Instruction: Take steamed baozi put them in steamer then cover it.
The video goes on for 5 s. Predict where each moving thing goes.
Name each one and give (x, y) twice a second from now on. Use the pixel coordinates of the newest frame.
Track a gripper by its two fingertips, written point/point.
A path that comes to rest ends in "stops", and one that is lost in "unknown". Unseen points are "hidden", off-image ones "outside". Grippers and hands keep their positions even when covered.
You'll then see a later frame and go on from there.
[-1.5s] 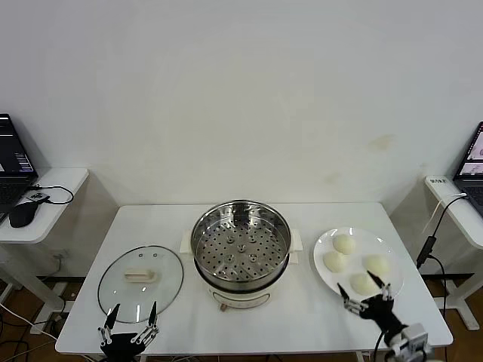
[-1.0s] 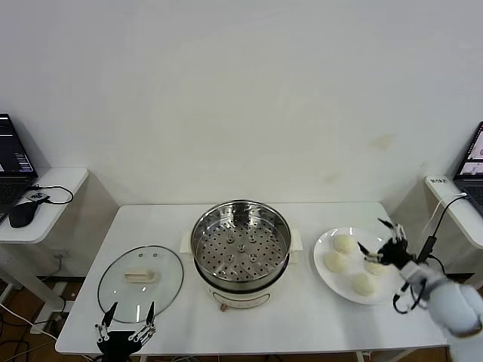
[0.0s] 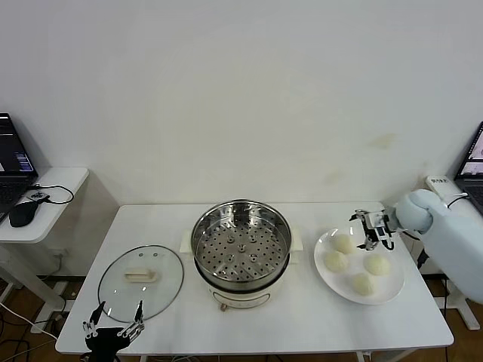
white baozi: (344, 244) (343, 243) (342, 243) (343, 243) (346, 232) (316, 192) (263, 195) (238, 219) (237, 223) stops
robot's left gripper: (104, 303)/(140, 302) (98, 301)/(135, 300) (97, 301)/(134, 299) (97, 300)/(134, 299) (97, 298)/(134, 296) (99, 294)/(135, 292) (96, 291)/(133, 288) (96, 289)/(133, 286) (98, 289)/(135, 286) (100, 288)/(137, 285) (97, 283)/(134, 281)
robot's right gripper: (352, 226)/(358, 251) (349, 233)/(354, 257) (345, 233)/(350, 254) (346, 237)/(349, 252) (342, 212)/(346, 228) (297, 177)/(303, 194) (244, 198)/(256, 214) (232, 216)/(247, 227) (229, 219)/(245, 228) (230, 205)/(253, 222) (282, 185)/(297, 210)

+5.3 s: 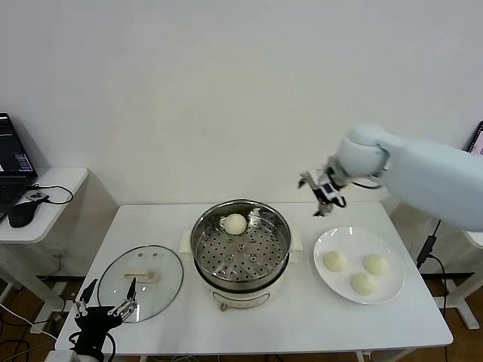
white baozi: (335, 261) (335, 261) (335, 261) (335, 261) (334, 260) (329, 253) (300, 231) (271, 208) (238, 225) (216, 242) (214, 245)
robot's left gripper: (96, 281)/(134, 279) (97, 281)/(134, 280) (94, 283)/(132, 283) (93, 285)/(130, 284) (95, 284)/(132, 284) (94, 284)/(132, 283) (96, 281)/(133, 281) (93, 277)/(131, 277) (88, 274)/(127, 273) stops
robot's right gripper: (320, 199)/(330, 226) (343, 234)/(350, 261) (343, 248)/(349, 274) (335, 247)/(340, 272) (333, 250)/(337, 270) (336, 247)/(338, 262) (321, 202)/(323, 219) (262, 197)/(265, 216) (225, 226)/(228, 245) (216, 235)/(217, 254) (219, 221)/(222, 249)

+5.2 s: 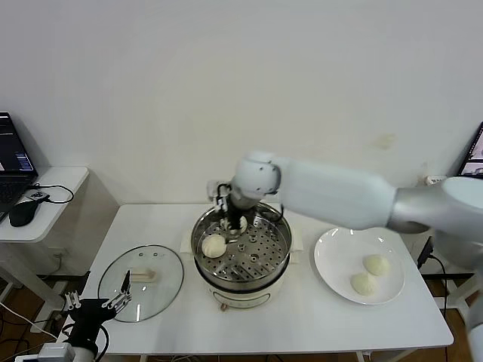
white baozi: (363, 284) (363, 284) (363, 284) (363, 284) (363, 283) (362, 283) (363, 275) (353, 241) (307, 215) (265, 226) (241, 252)
robot's left gripper: (90, 272)/(128, 271) (93, 271)/(131, 272) (94, 276)/(131, 277) (97, 280)/(134, 281) (96, 280)/(133, 280) (96, 280)/(134, 280) (95, 279)/(133, 279) (95, 275)/(133, 276) (91, 273)/(130, 273) (85, 273)/(124, 272) (85, 273)/(124, 271)
robot's right gripper: (235, 209)/(240, 237) (304, 206)/(315, 234) (354, 240)/(364, 268) (366, 265)/(377, 293) (364, 270)/(374, 297) (359, 272)/(366, 295) (359, 267)/(364, 286) (348, 226)/(352, 245) (294, 196)/(300, 216) (247, 226)/(259, 244) (231, 251)/(248, 265)

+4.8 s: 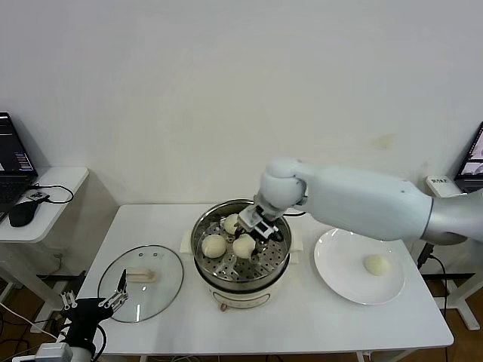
white baozi: (244, 246) (239, 259) (240, 261) stops
white baozi: (377, 264) (377, 264) (377, 264) (377, 264) (377, 264) (377, 264) (377, 264) (377, 264) (377, 263) (380, 256) (352, 215)
robot's left gripper: (85, 272)/(124, 271) (86, 273)/(125, 272) (89, 272)/(127, 270) (87, 267)/(125, 267) (92, 263)/(131, 264) (93, 268)/(131, 269) (92, 271)/(130, 272) (91, 271)/(130, 272) (92, 272)/(130, 273) (92, 270)/(130, 271) (92, 266)/(130, 267)
robot's right gripper: (235, 244)/(250, 260) (230, 258)/(249, 270) (227, 250)/(254, 267) (250, 217)/(270, 242) (321, 208)/(330, 236) (366, 232)/(372, 259) (379, 247)/(384, 273) (375, 251)/(379, 276) (376, 256)/(378, 274) (378, 247)/(380, 263) (343, 204)/(345, 221)

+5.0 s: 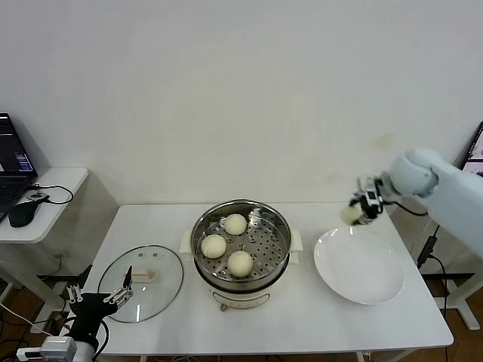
white baozi: (352, 215) (319, 222) (286, 230) (260, 236) stops
robot's left gripper: (92, 266)/(130, 267) (91, 267)/(130, 267) (92, 265)/(130, 265) (93, 264)/(132, 264) (91, 263)/(130, 263) (91, 265)/(129, 265) (85, 267)/(123, 266) (81, 261)/(110, 274) (120, 266)/(132, 284) (128, 259)/(134, 277) (129, 251)/(134, 270)
robot's right gripper: (343, 204)/(345, 221) (280, 204)/(283, 223) (262, 225)/(264, 243) (260, 230)/(262, 247) (258, 212)/(260, 240) (262, 193)/(253, 221) (300, 187)/(277, 207) (377, 223)/(345, 231) (424, 250)/(388, 253) (437, 262)/(399, 264) (437, 266)/(399, 268)

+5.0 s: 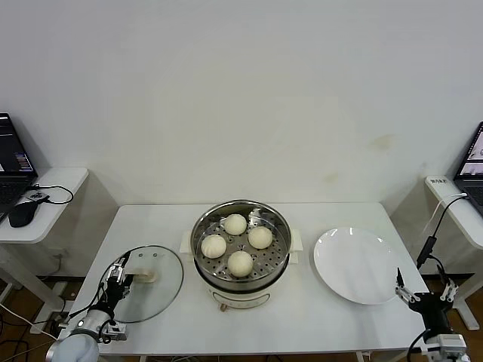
glass lid with cream handle: (140, 284) (137, 282) (133, 281) (126, 278) (111, 262) (149, 247) (185, 243) (220, 238) (238, 239) (242, 241) (242, 242)
robot's left gripper: (129, 251)/(134, 270) (132, 248)/(136, 265) (134, 255)/(136, 261) (122, 250)/(123, 252) (104, 233)/(105, 235) (140, 215)/(141, 217) (178, 205)/(179, 207) (218, 201)/(219, 204) (237, 206)/(237, 209) (238, 208)/(239, 210) (240, 211)/(240, 214)
robot's right gripper: (437, 266)/(399, 268) (436, 269)/(399, 270) (436, 268)/(399, 270) (431, 266)/(393, 269) (419, 265)/(383, 270) (402, 265)/(368, 271) (385, 266)/(354, 271) (379, 267)/(348, 274) stops

